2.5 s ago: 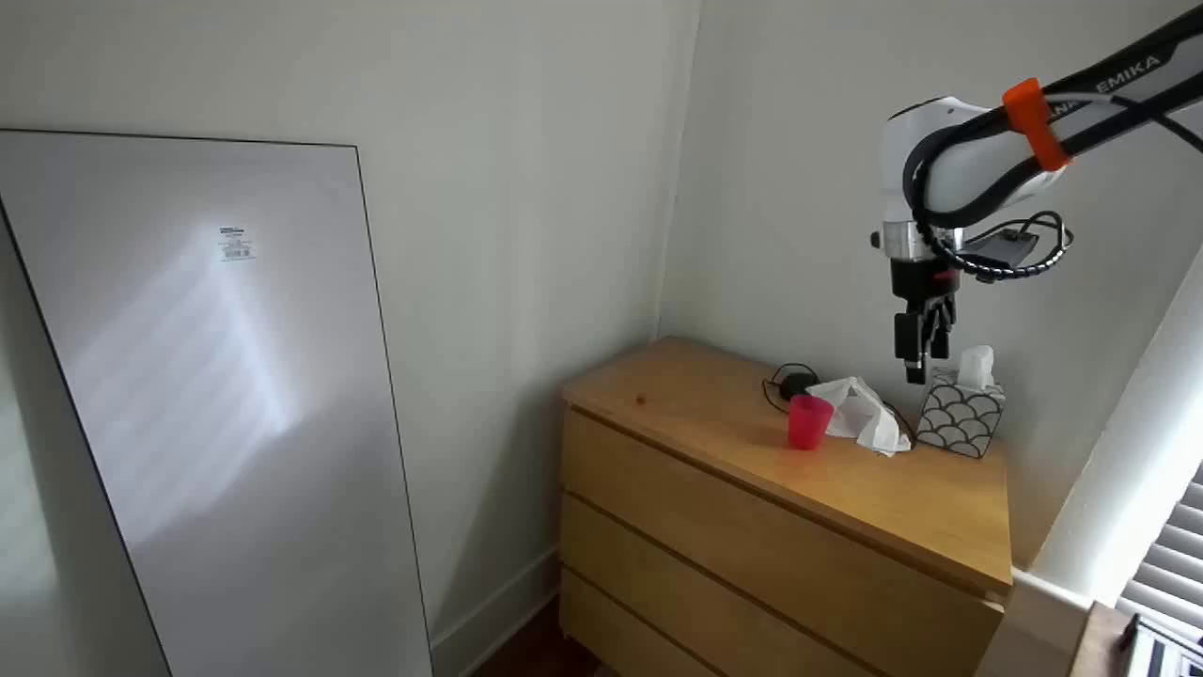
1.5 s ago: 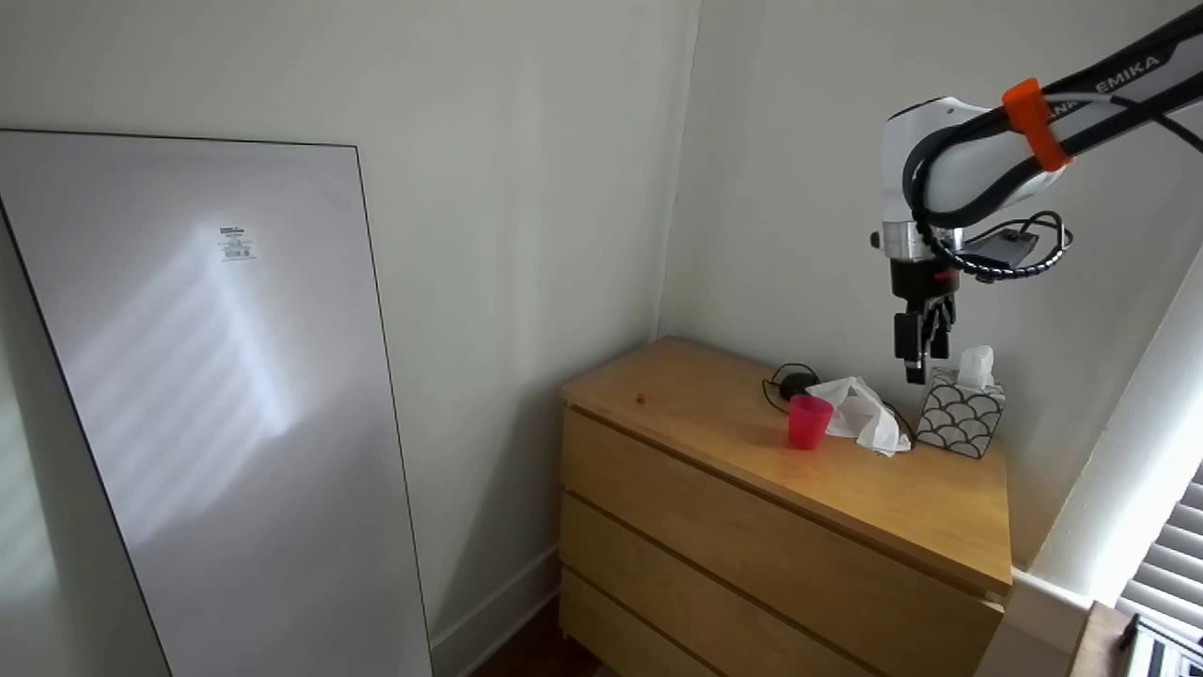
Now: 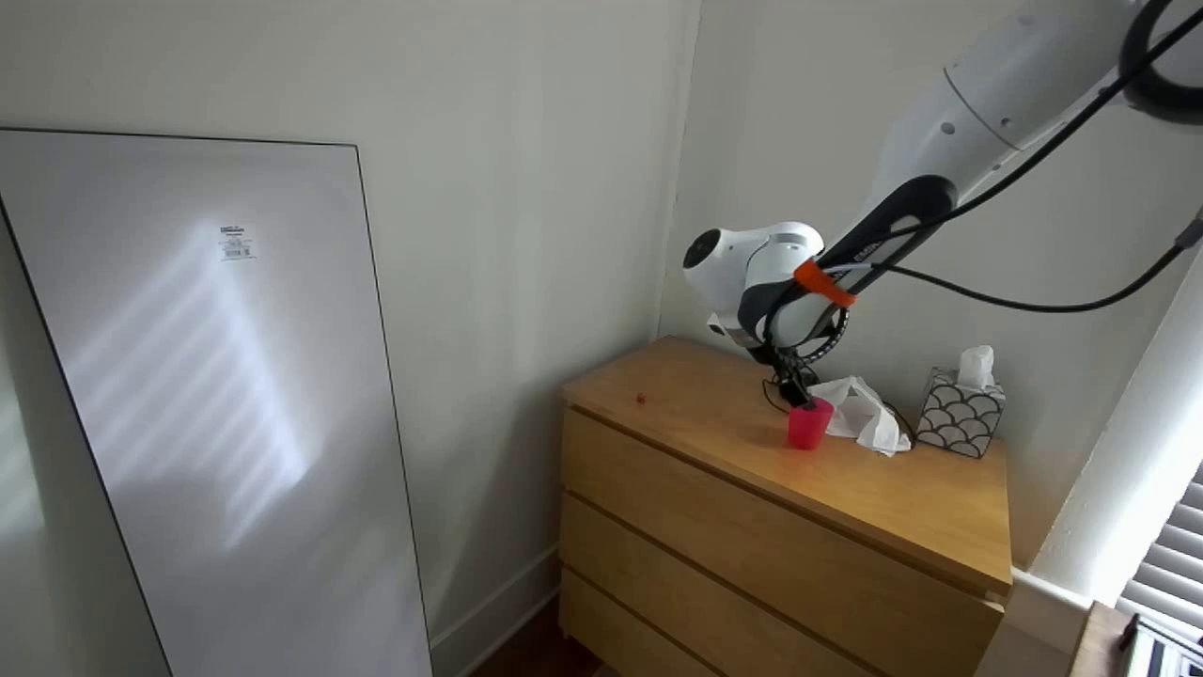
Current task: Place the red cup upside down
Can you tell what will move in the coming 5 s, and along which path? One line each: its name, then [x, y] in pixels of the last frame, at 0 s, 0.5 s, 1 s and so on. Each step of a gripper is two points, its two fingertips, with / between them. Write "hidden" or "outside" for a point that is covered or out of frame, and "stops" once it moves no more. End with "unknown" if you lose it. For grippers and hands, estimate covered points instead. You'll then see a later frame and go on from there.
red cup: [808, 421] [808, 421] [808, 421] [810, 422] [812, 423] [812, 423] [812, 421] [806, 418] [777, 401] [742, 370] [726, 364]
gripper: [799, 367]/[810, 404] [794, 370]/[805, 408] [792, 379]/[806, 413] [790, 398]/[804, 432] [792, 404]/[806, 436] [796, 402]/[813, 433] [806, 409]/[823, 438] [812, 416]/[824, 437] [778, 410]/[787, 430] [745, 369]/[747, 386] [723, 371]/[717, 386]

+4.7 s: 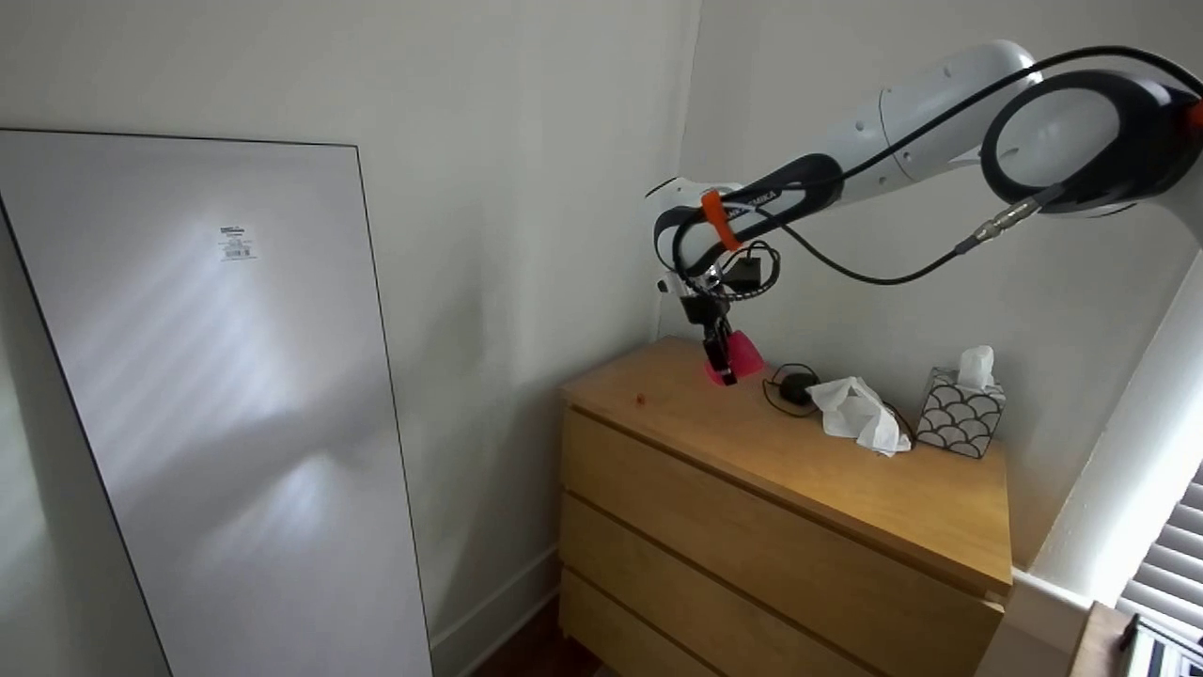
red cup: [733, 359] [723, 366] [717, 367] [712, 384] stops
gripper: [736, 365]/[735, 382] [719, 372]/[711, 386] [717, 371]/[709, 386] [709, 387]/[699, 402] [705, 396]/[693, 411] [700, 391]/[685, 410] [698, 383]/[686, 404] [704, 375]/[700, 401] [704, 374]/[711, 400] [697, 383]/[714, 404] [698, 388]/[718, 405]

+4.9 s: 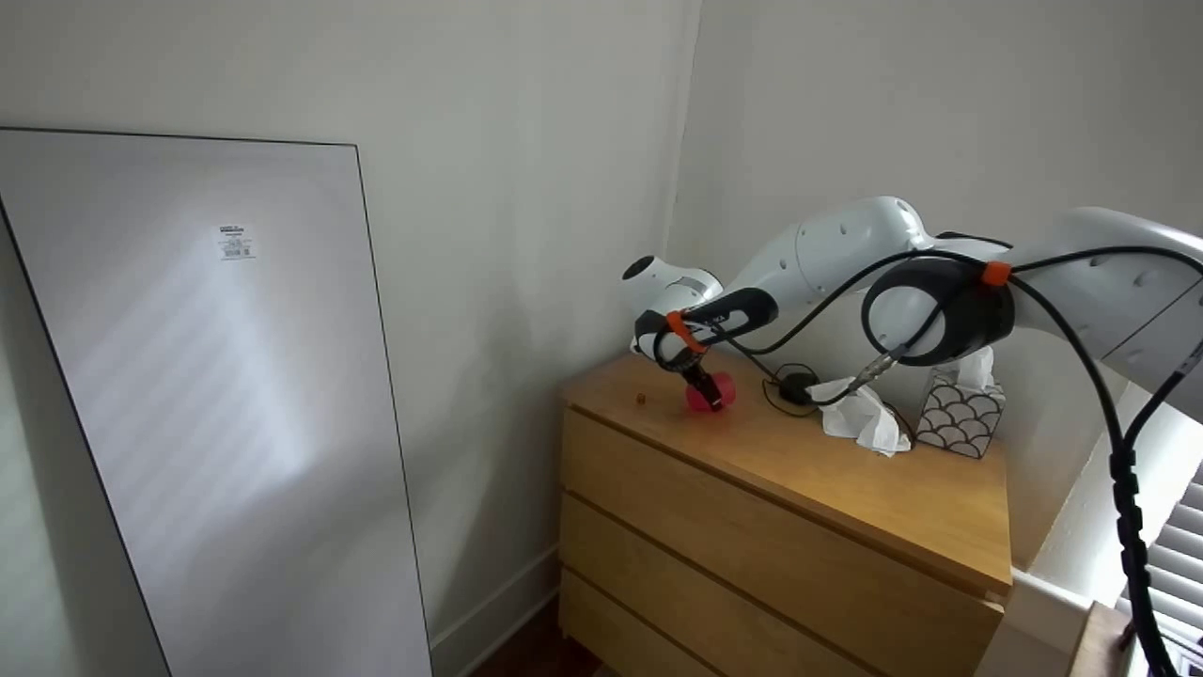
red cup: [710, 393] [708, 389] [699, 359] [703, 342] [701, 347] [681, 348] [662, 348] [662, 359] [662, 370] [654, 377] [648, 377]
gripper: [698, 387]/[718, 406] [694, 388]/[711, 402] [686, 358]/[699, 371] [691, 335]/[700, 344] [690, 343]/[697, 351] [668, 345]/[676, 353] [650, 339]/[658, 347] [652, 356]/[664, 366] [652, 363]/[664, 373] [641, 370]/[653, 381] [637, 366]/[649, 378]

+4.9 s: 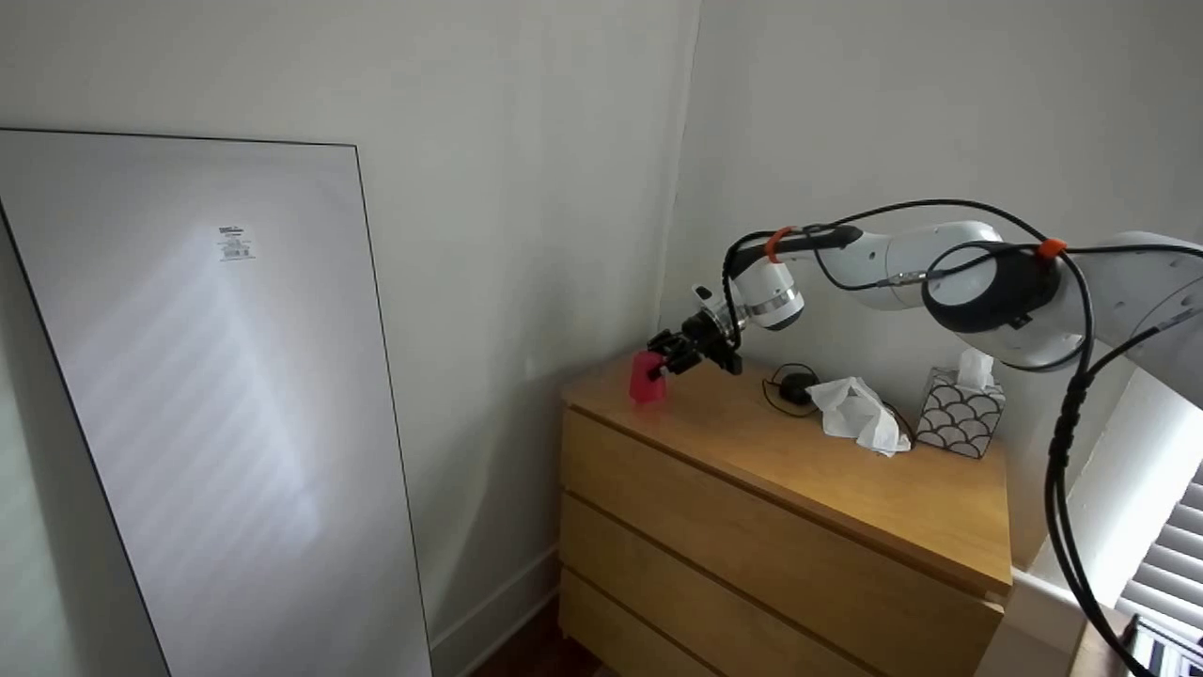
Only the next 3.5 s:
gripper: [638, 368]/[650, 380] [634, 363]/[646, 377] [635, 370]/[646, 385] [636, 377]/[647, 392] [634, 363]/[648, 384] [633, 323]/[645, 340] [648, 287]/[657, 300] [664, 267]/[667, 278]

